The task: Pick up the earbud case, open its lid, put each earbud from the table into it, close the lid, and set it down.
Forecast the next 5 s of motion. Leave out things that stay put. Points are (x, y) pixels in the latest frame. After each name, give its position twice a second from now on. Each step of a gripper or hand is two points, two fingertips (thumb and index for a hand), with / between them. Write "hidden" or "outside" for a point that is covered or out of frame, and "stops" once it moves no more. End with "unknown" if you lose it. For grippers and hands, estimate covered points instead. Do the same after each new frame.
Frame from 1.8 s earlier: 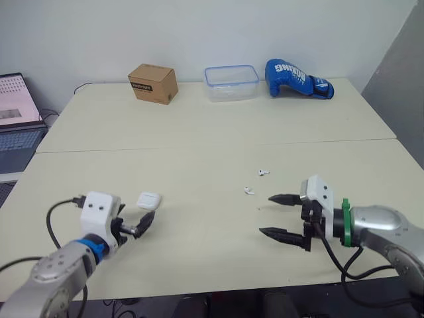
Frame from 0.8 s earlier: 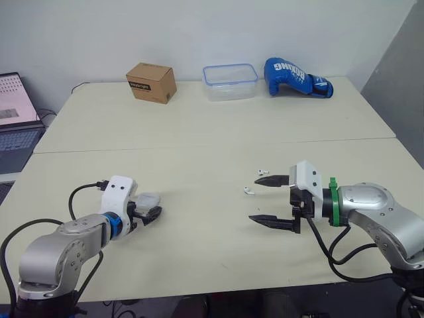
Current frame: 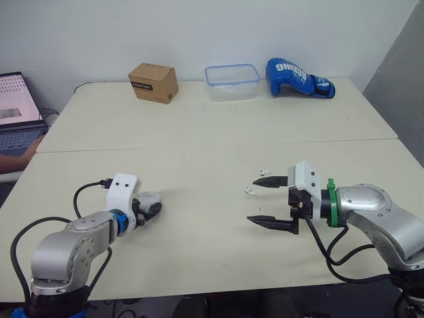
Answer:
white earbud case: (149, 201) (150, 201) (173, 182) (205, 164) (226, 165) (234, 166) (235, 166) (232, 168) (233, 179) (233, 188) (227, 187)
left gripper: (138, 199)/(162, 204) (138, 199)/(161, 205) (166, 174)/(183, 191) (202, 150)/(210, 177) (226, 152)/(228, 181) (235, 152)/(236, 182) (235, 152)/(237, 183) (228, 156)/(233, 192) (216, 161)/(222, 195) (212, 168)/(216, 195) (219, 175)/(222, 198)
right gripper: (252, 183)/(246, 217) (253, 185)/(247, 220) (255, 170)/(247, 197) (240, 171)/(233, 184) (230, 172)/(222, 181) (227, 173)/(219, 179) (228, 173)/(223, 178) (228, 175)/(222, 180) (232, 182)/(227, 190) (235, 187)/(231, 199) (231, 185)/(228, 198)
human hand: (34, 142)/(44, 136) outside outside (20, 131)/(33, 123) (9, 126)/(18, 127) outside outside outside outside outside outside

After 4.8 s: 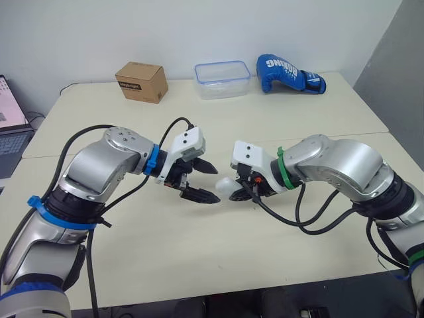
white earbud case: (229, 188) (225, 185) (227, 186) (226, 185) (212, 184) (215, 175) (223, 170) (221, 174) (216, 182) (194, 177) (188, 176)
left gripper: (218, 173)/(221, 201) (220, 178)/(224, 193) (221, 180)/(225, 194) (220, 179)/(225, 193) (206, 180)/(211, 192) (212, 174)/(217, 184) (221, 170)/(225, 179) (218, 174)/(223, 185) (214, 184)/(218, 195) (192, 179)/(196, 189) (186, 178)/(190, 189)
right gripper: (232, 186)/(229, 199) (230, 184)/(226, 197) (231, 185)/(227, 198) (229, 178)/(225, 206) (242, 181)/(238, 199) (242, 158)/(233, 176) (234, 165)/(225, 184) (229, 163)/(221, 181) (227, 159)/(219, 176) (244, 164)/(239, 181) (245, 180)/(242, 197)

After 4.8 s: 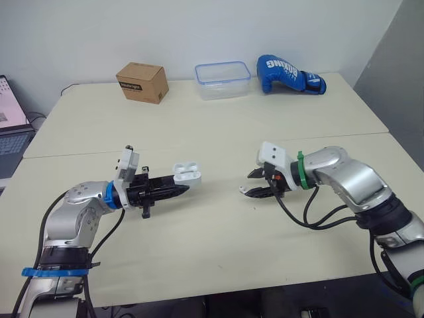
white earbud case: (187, 175) (188, 178) (188, 180) (192, 178) (199, 178) (201, 177) (202, 175) (203, 175) (204, 176) (207, 180) (209, 180)
white earbud: (245, 190) (245, 190) (244, 190) (266, 190) (293, 205) (293, 203) (291, 207) (290, 209) stops
left gripper: (185, 177)/(190, 187) (186, 181)/(191, 191) (187, 183)/(191, 193) (191, 181)/(195, 191) (197, 180)/(202, 190) (199, 179)/(203, 189) (200, 178)/(205, 188) (201, 177)/(206, 188) (202, 179)/(206, 190) (205, 182)/(209, 193) (207, 182)/(211, 193)
right gripper: (247, 177)/(244, 194) (242, 184)/(240, 201) (239, 189)/(238, 195) (263, 188)/(263, 195) (289, 201)/(290, 209) (288, 201)/(290, 209) (287, 203)/(291, 213) (286, 205)/(292, 216) (287, 205)/(293, 215) (286, 206)/(290, 213) (286, 207)/(289, 214)

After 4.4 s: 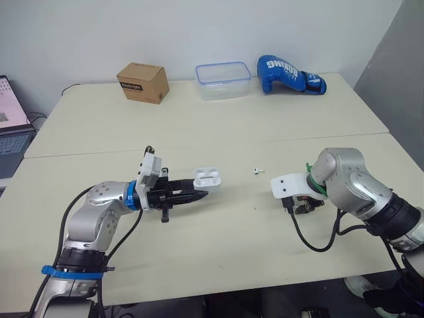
white earbud case: (207, 180) (208, 180) (210, 180) (211, 181) (213, 180) (213, 174) (216, 167) (217, 161) (221, 156) (223, 146) (225, 143)
white earbud: (289, 209) (289, 210) (288, 210) (288, 211) (287, 212) (278, 209) (246, 173) (224, 153) (213, 149) (216, 142) (218, 141)
left gripper: (205, 182)/(209, 193) (206, 182)/(210, 193) (208, 182)/(212, 193) (209, 182)/(213, 193) (211, 182)/(215, 193) (211, 176)/(216, 186) (214, 168)/(218, 178) (216, 163)/(220, 172) (219, 158)/(223, 168) (222, 150)/(227, 158) (223, 147)/(228, 156)
right gripper: (286, 206)/(290, 213) (286, 207)/(290, 214) (286, 207)/(289, 214) (286, 208)/(288, 214) (285, 210)/(287, 216) (276, 206)/(276, 214) (247, 170)/(242, 177) (225, 150)/(219, 155) (215, 146)/(208, 152) (217, 139)/(211, 144) (219, 138)/(212, 144)

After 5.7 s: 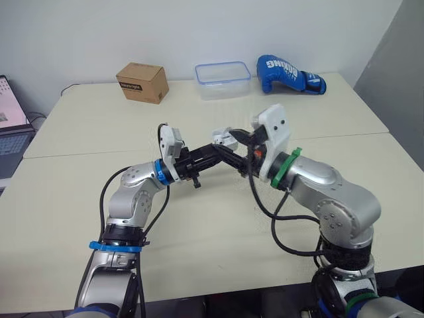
white earbud case: (225, 140) (211, 152) (206, 159) (207, 161) (207, 160) (208, 161) (209, 162) (211, 163) stops
white earbud: (219, 140) (204, 153) (199, 160) (200, 161) (200, 161) (201, 162) (203, 163) (204, 164) stops
white earbud: hidden (258, 171) (258, 171) (258, 171) (257, 171) (266, 182) (277, 196) (289, 210) hidden hidden hidden
left gripper: (222, 144)/(227, 153) (208, 155)/(213, 165) (204, 162)/(209, 172) (205, 164)/(210, 174) (205, 164)/(210, 174) (206, 164)/(211, 174) (207, 165)/(212, 175) (209, 166)/(213, 176) stops
right gripper: (229, 131)/(213, 145) (256, 145)/(245, 161) (262, 157)/(254, 173) (258, 163)/(252, 176) (257, 166)/(252, 175) (264, 177)/(263, 186) (274, 189)/(277, 202) (284, 202)/(290, 217) (287, 205)/(292, 215) stops

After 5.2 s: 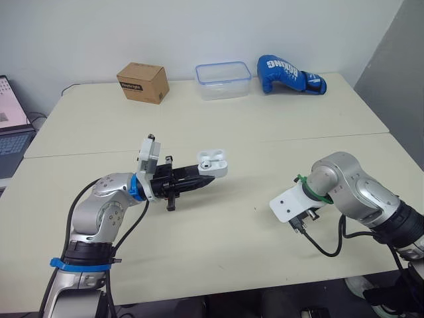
white earbud case: (213, 164) (212, 163) (212, 162) (212, 164) (211, 166) (212, 165) (215, 164) (217, 163) (220, 161) stops
white earbud: (206, 165) (206, 164) (205, 164) (205, 166) (204, 167) (206, 166) (208, 165) (211, 163) (214, 162) stops
white earbud: hidden hidden hidden hidden hidden hidden hidden (238, 155) (231, 153) (229, 154) (229, 156)
left gripper: (211, 167)/(215, 178) (210, 166)/(215, 177) (210, 166)/(215, 176) (210, 168)/(215, 178) (209, 169)/(214, 179) (210, 168)/(216, 178) (213, 167)/(218, 176) (215, 165)/(220, 175) (218, 163)/(222, 173) stops
right gripper: (288, 208)/(292, 215) (288, 209)/(292, 216) (288, 210)/(291, 216) (288, 212)/(291, 217) (281, 208)/(284, 214) (269, 192)/(269, 198) (255, 174)/(252, 180) (242, 155)/(236, 161) (233, 148)/(226, 155) (230, 149)/(223, 156) (230, 151)/(223, 158)

